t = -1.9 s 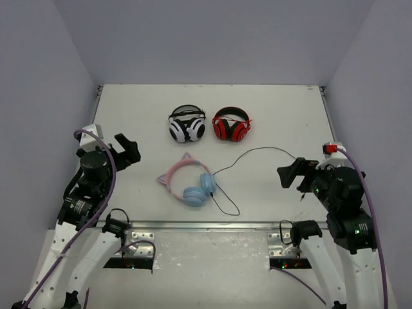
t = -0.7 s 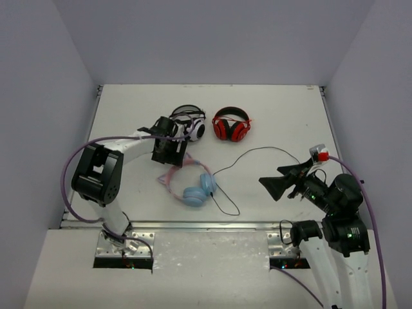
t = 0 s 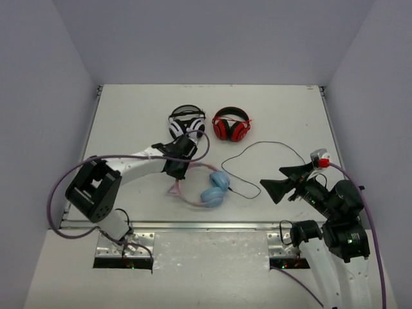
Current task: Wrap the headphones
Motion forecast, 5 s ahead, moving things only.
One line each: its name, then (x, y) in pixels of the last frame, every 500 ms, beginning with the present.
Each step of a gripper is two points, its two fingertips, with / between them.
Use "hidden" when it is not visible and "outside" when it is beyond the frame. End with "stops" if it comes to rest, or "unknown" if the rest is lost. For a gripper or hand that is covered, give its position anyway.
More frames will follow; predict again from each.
pink and blue cat-ear headphones: (201, 185) (192, 161) (189, 141) (174, 129) (177, 142) (206, 174) (211, 181) (212, 180) (208, 184) (206, 187) (208, 189)
black headphone cable: (255, 161) (261, 164) (263, 162) (256, 168) (257, 164) (260, 167) (251, 170) (251, 169) (249, 171) (244, 170) (239, 170)
robot's left gripper: (178, 176)/(179, 176) (164, 153)/(165, 154) (159, 133)/(160, 133) (139, 123)/(140, 123) (138, 135)/(139, 135) (180, 156)/(181, 157) (189, 165)/(190, 165) (190, 163)/(190, 163) (186, 162)/(187, 163) (186, 165)/(187, 166) (190, 165)/(191, 166)
robot's right gripper: (262, 179)/(279, 168) (244, 178)/(251, 166) (227, 181)/(229, 172) (230, 177)/(230, 177) (244, 156)/(244, 156) (234, 145)/(234, 145) (216, 153)/(216, 153) (225, 148)/(225, 148) (220, 153)/(220, 153) (212, 157)/(212, 157) (207, 158)/(208, 156)

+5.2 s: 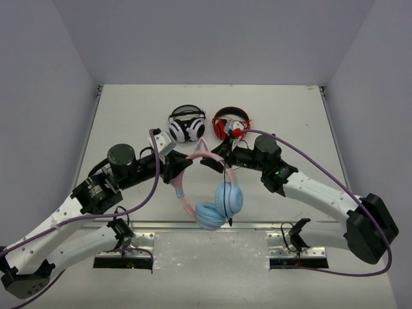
pink and blue cat-ear headphones: (209, 190) (208, 183) (202, 155) (182, 129) (168, 107) (172, 78) (177, 78) (182, 100) (188, 129) (194, 149) (197, 162)
black headphone cable: (238, 171) (236, 171) (228, 161) (213, 148) (202, 139) (192, 133) (190, 133) (195, 142) (202, 150) (208, 155) (210, 156)
robot's left gripper: (190, 159)/(191, 160) (188, 151)/(189, 153) (171, 128)/(172, 128) (146, 114)/(147, 114) (135, 104)/(136, 104) (134, 85)/(136, 84) (140, 79)/(141, 78) (145, 105)/(146, 105) (159, 132)/(160, 132) (165, 149)/(166, 149) (164, 154)/(165, 154)
robot's right gripper: (201, 160)/(202, 157) (195, 159)/(197, 151) (197, 158)/(197, 155) (196, 160)/(197, 159) (192, 161)/(192, 161) (184, 174)/(184, 174) (184, 182)/(184, 182) (182, 172)/(182, 172) (196, 156)/(196, 156) (208, 138)/(208, 138) (221, 125)/(221, 125)

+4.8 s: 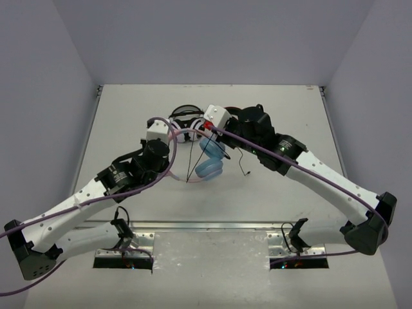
pink and blue cat-ear headphones: (196, 155) (199, 171) (202, 173) (201, 172) (197, 161) (194, 146) (190, 132) (175, 122) (169, 117) stops
black headphone cable: (210, 153) (212, 160) (214, 161) (210, 162) (206, 152) (203, 139) (197, 129) (183, 120) (176, 115) (172, 113) (171, 112)
robot's left gripper: (163, 149)/(164, 150) (171, 158)/(172, 159) (177, 157)/(178, 158) (172, 153)/(173, 153) (164, 143)/(165, 144) (154, 126)/(156, 127) (153, 112)/(155, 113) (136, 107)/(138, 107) (129, 103)/(131, 103) (127, 103)/(129, 103) (125, 103)/(127, 103)
robot's right gripper: (218, 128)/(218, 128) (220, 125)/(220, 125) (227, 122)/(227, 122) (224, 128)/(224, 128) (223, 126)/(223, 126) (204, 130)/(204, 130) (201, 136)/(201, 135) (200, 138)/(201, 137) (200, 142)/(200, 142) (201, 145)/(201, 145) (191, 158)/(193, 147)

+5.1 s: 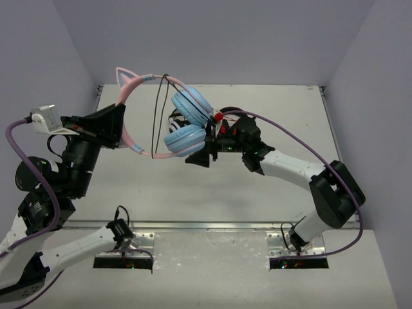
pink and blue cat-ear headphones: (167, 116) (167, 117) (165, 115) (156, 102) (152, 100) (145, 108) (144, 113) (172, 86) (176, 78) (180, 99) (190, 138)
black headphone cable: (171, 112) (173, 115) (171, 112) (161, 106) (158, 103) (161, 105) (160, 110) (180, 93) (180, 90) (183, 107) (192, 139)
robot's left gripper: (126, 103)/(128, 103) (127, 104)/(129, 104) (124, 103)/(126, 103) (120, 106)/(122, 105) (109, 104)/(111, 103) (100, 109)/(102, 108) (104, 110)/(106, 109) (129, 86)/(131, 85) (135, 74)/(137, 73) (145, 96)/(147, 95) (159, 132)/(161, 131)
robot's right gripper: (185, 159)/(188, 147) (183, 148)/(184, 147) (186, 153)/(186, 153) (181, 167)/(181, 167) (187, 166)/(187, 166) (216, 143)/(216, 143) (213, 148)/(213, 148) (196, 163)/(196, 163) (189, 167)/(189, 167) (188, 171)/(188, 171) (195, 172)/(195, 172)

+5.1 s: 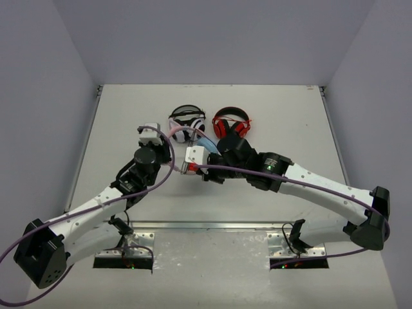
pink and blue cat-ear headphones: (194, 151) (202, 172) (203, 170) (196, 175) (188, 164) (184, 156) (193, 163) (200, 164) (196, 167) (194, 171) (194, 172)
black headphone cable: (195, 149) (204, 171) (206, 169) (199, 174) (191, 162) (187, 155) (197, 161) (202, 162) (199, 165) (199, 168) (198, 169)
robot's left gripper: (166, 139)/(168, 139) (178, 160)/(179, 161) (176, 158)/(178, 158) (170, 157)/(172, 158) (155, 153)/(156, 154) (150, 149)/(152, 149) (166, 154)/(168, 154) (172, 154)/(174, 155) (168, 153)/(170, 154) stops
robot's right gripper: (198, 173)/(198, 173) (213, 154)/(213, 154) (218, 148)/(218, 148) (213, 155)/(213, 155) (214, 153)/(214, 153) (216, 145)/(216, 145) (209, 139)/(209, 139) (200, 135)/(200, 135) (205, 134)/(205, 132) (208, 136)/(209, 133) (211, 142)/(213, 136)

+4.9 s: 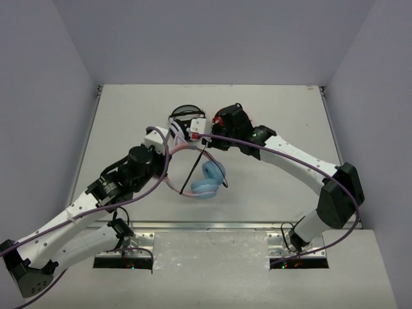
pink and blue cat-ear headphones: (194, 171) (193, 176) (192, 181) (198, 190) (203, 188) (212, 179) (223, 177) (232, 178) stops
black headphone cable: (198, 168) (198, 174) (198, 179) (203, 186) (208, 187) (216, 178) (226, 176) (234, 177) stops
robot's left gripper: (169, 155)/(170, 156) (170, 159)/(172, 160) (171, 162)/(172, 162) (182, 166)/(183, 167) (198, 157)/(198, 158) (212, 150)/(212, 151) (225, 153)/(225, 153) (234, 156)/(234, 157) (233, 155)/(235, 159) (215, 122)/(230, 133) (112, 134)/(138, 125)
robot's right gripper: (211, 141)/(212, 136) (214, 140)/(219, 124) (220, 133)/(233, 113) (222, 132)/(239, 119) (242, 160)/(260, 145) (242, 166)/(259, 151) (241, 168)/(258, 154) (241, 169)/(258, 155) (241, 170)/(258, 155) (244, 167)/(262, 154) (277, 162)/(303, 159)

